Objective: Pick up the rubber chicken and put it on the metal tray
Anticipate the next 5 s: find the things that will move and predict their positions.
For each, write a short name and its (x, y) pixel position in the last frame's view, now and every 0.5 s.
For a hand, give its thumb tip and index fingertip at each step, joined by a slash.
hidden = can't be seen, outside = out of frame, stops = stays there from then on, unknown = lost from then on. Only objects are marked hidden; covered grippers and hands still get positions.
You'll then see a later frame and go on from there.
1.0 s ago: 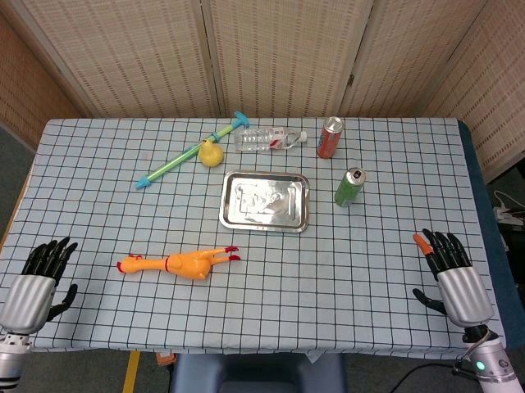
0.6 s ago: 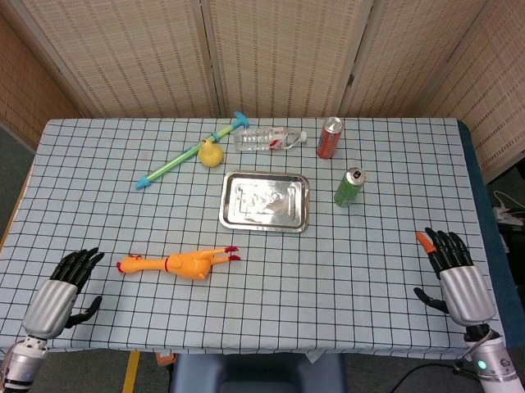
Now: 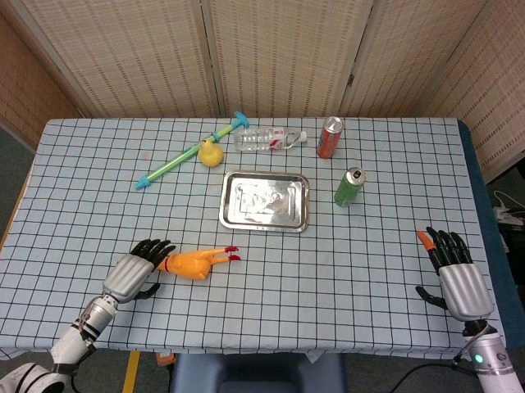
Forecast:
orange rubber chicken: (181, 264) (181, 264) (181, 262) (187, 260) (214, 274) (241, 285) (248, 288) (248, 286) (247, 283) (244, 277) (252, 283)
left robot hand: (158, 284)/(176, 246) (168, 277)/(183, 241) (170, 270)/(179, 240) (179, 268)/(187, 249) (203, 283)/(212, 263) (231, 291)/(241, 272) (236, 292)/(249, 274) (235, 289)/(248, 271) (232, 287)/(245, 268) (231, 282)/(242, 263) (243, 288)/(253, 269)
right robot hand: (416, 287)/(418, 232) (420, 286)/(422, 230) (418, 286)/(420, 231) (396, 294)/(392, 237) (341, 300)/(323, 242) (293, 307)/(269, 250) (278, 314)/(258, 274) (277, 309)/(259, 276) (280, 303)/(262, 275) (288, 311)/(262, 254) (276, 313)/(253, 255)

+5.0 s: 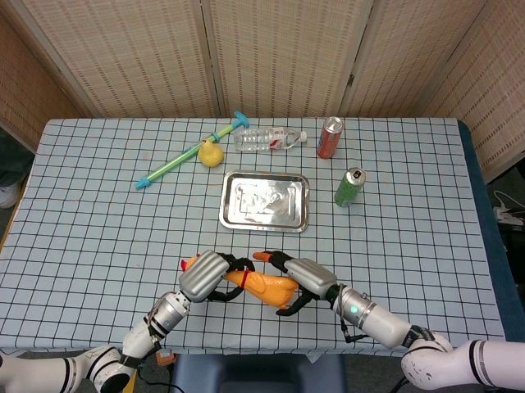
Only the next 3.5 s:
orange rubber chicken: (252, 283) (251, 280) (252, 278) (248, 264) (252, 234) (253, 205) (259, 204) (262, 205)
left robot hand: (243, 288)/(253, 269) (241, 286)/(253, 267) (240, 284)/(251, 265) (225, 273)/(230, 256) (228, 245)/(230, 230) (235, 219)/(235, 203) (254, 221)/(258, 183) (248, 224)/(259, 180)
right robot hand: (276, 313)/(253, 255) (271, 306)/(255, 269) (272, 305)/(257, 268) (309, 299)/(294, 238) (357, 303)/(346, 238) (372, 295)/(366, 234) (377, 293)/(371, 232) (386, 296)/(381, 235)

